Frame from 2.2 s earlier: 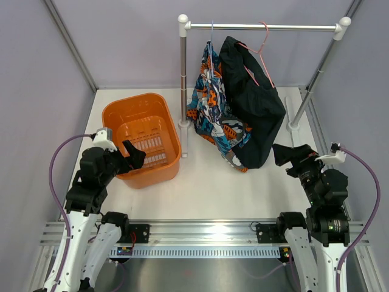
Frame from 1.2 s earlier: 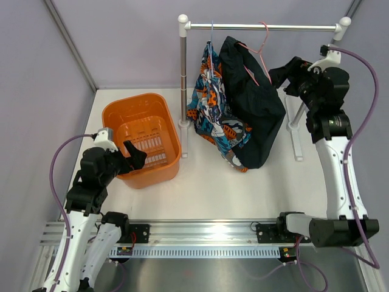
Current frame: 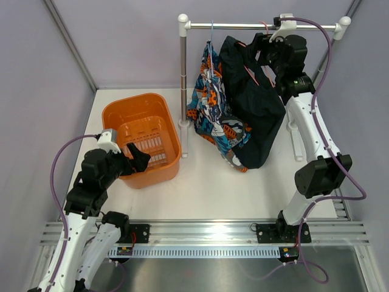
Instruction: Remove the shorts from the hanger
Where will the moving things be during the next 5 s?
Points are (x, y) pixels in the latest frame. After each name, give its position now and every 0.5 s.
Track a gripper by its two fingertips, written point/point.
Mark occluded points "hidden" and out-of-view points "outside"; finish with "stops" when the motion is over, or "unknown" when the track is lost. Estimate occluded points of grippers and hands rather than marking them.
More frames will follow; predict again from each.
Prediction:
dark shorts: (252, 102) (250, 104) (253, 110) (261, 124) (267, 172) (267, 188) (265, 189) (265, 186) (265, 182) (268, 183) (272, 195)
pink wire hanger: (258, 62) (258, 63) (263, 66) (273, 84) (279, 137) (276, 156) (269, 150) (268, 147) (267, 145) (268, 143) (272, 142)
robot's left gripper: (130, 158)/(149, 155) (130, 158)/(149, 155) (130, 158)/(149, 155) (130, 158)/(149, 156) (149, 157)/(166, 161) (201, 154)/(220, 168) (220, 135)/(245, 143) (221, 132)/(239, 136) (222, 126)/(222, 126) (221, 120)/(222, 120) (225, 141)/(226, 141)
robot's right gripper: (247, 48)/(264, 46) (256, 47)/(256, 47) (263, 48)/(263, 48) (274, 60)/(274, 60) (275, 124)/(275, 124) (267, 142)/(267, 142) (261, 134)/(261, 134) (262, 132)/(262, 132) (263, 133)/(264, 133) (267, 136)/(267, 136) (275, 131)/(276, 131)

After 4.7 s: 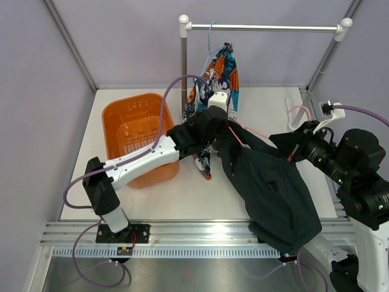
dark shorts: (270, 187) (273, 202) (268, 210) (261, 207) (260, 208) (245, 228) (204, 181) (152, 132) (128, 124) (146, 137) (146, 150)
pink wire hanger: (270, 144) (274, 139) (274, 123) (271, 114) (271, 109) (263, 118) (268, 119) (273, 120) (277, 122) stops
robot's left gripper: (224, 124)/(224, 124) (239, 175)/(240, 175) (222, 206)/(222, 207) (229, 214)/(229, 214) (233, 233)/(233, 233) (233, 246)/(233, 246) (185, 141)/(186, 141) (62, 41)/(62, 41) (131, 58)/(131, 58) (143, 112)/(144, 112) (137, 143)/(156, 136)
robot's right gripper: (271, 135)/(271, 135) (277, 126)/(277, 126) (274, 105)/(275, 105) (271, 93)/(271, 93) (276, 86)/(276, 86) (258, 94)/(258, 94) (269, 89)/(269, 89) (277, 91)/(277, 91) (277, 93)/(277, 93) (275, 99)/(276, 99) (271, 99)/(272, 99)

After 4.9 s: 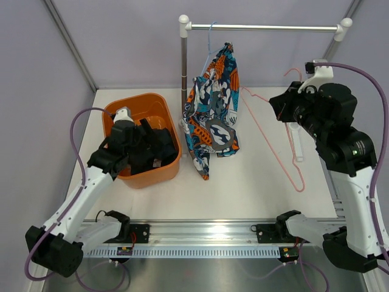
pink wire hanger: (276, 127) (278, 96) (276, 74) (272, 68) (273, 71) (272, 69) (271, 66) (271, 66) (274, 68) stops
robot's left gripper: (138, 144)/(156, 136) (135, 144)/(154, 139) (127, 157)/(147, 156) (129, 158)/(150, 159) (131, 159)/(151, 160) stops
robot's right gripper: (273, 100)/(273, 100) (274, 73)/(274, 73) (276, 49)/(276, 49) (269, 46)/(269, 46) (270, 52)/(270, 52) (269, 56)/(283, 58) (279, 55)/(298, 60) (218, 65)/(236, 65) (203, 57)/(222, 57) (200, 54)/(216, 54) (206, 52)/(218, 52)

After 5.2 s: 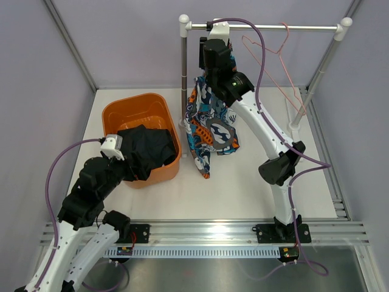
colorful patterned shorts: (211, 109) (215, 111) (220, 115) (231, 136) (244, 167) (253, 182) (253, 182) (253, 182) (253, 184) (255, 188) (253, 198)
blue wire hanger: hidden hidden hidden hidden (253, 120) (256, 137) (257, 138) (256, 138) (256, 137) (259, 133) (257, 123)
robot's left gripper: (133, 160)/(153, 161) (134, 160)/(154, 161) (134, 160)/(154, 161) (136, 160)/(155, 162) (173, 137)/(193, 143) (208, 122)/(230, 125) (215, 120)/(234, 123) (220, 121)/(225, 122) (218, 111)/(218, 111) (219, 124)/(219, 124) (239, 171)/(239, 171)
robot's right gripper: (207, 53)/(217, 53) (212, 53)/(212, 53) (224, 43)/(224, 43) (241, 73)/(241, 73) (251, 114)/(251, 114) (251, 120)/(251, 120) (252, 121)/(252, 121) (252, 122)/(252, 122) (254, 124)/(254, 124) (259, 122)/(259, 122) (259, 108)/(259, 108)

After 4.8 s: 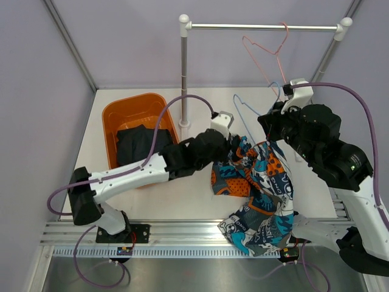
colorful patterned shorts: (255, 192) (250, 205) (191, 164) (143, 117) (115, 105) (112, 98) (141, 96) (128, 113) (130, 128) (139, 139) (144, 143)
blue wire hanger: (260, 130) (255, 114) (258, 105) (260, 112) (259, 114) (260, 116) (261, 120) (257, 124) (254, 127) stops
robot's left gripper: (230, 146)/(230, 146) (228, 179)/(228, 179) (165, 92)/(165, 92) (109, 27)/(109, 27) outside outside (118, 5)/(118, 5) (71, 69)/(71, 69) (85, 108)/(85, 108) (125, 116)/(125, 116) (151, 141)/(161, 136)
robot's right gripper: (261, 117)/(261, 117) (253, 99)/(253, 99) (257, 84)/(257, 84) (259, 91)/(259, 91) (256, 94)/(256, 94) (255, 95)/(255, 95) (257, 100)/(257, 100) (252, 103)/(252, 103) (248, 109)/(248, 109) stops

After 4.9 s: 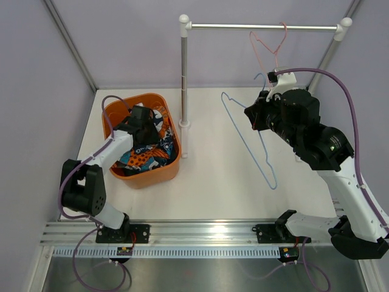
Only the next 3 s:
blue wire hanger: (253, 129) (252, 118) (251, 91) (249, 70) (246, 64) (247, 66) (249, 69)
robot's left gripper: (153, 140)/(158, 138) (137, 124)/(156, 116) (135, 133)/(154, 130) (133, 149)/(153, 150) (133, 156)/(152, 158) stops
robot's right gripper: (247, 110)/(247, 110) (248, 109)/(248, 109) (246, 78)/(246, 78) (246, 55)/(246, 55) (244, 46)/(244, 46) (239, 52)/(239, 52) (236, 58)/(249, 57)

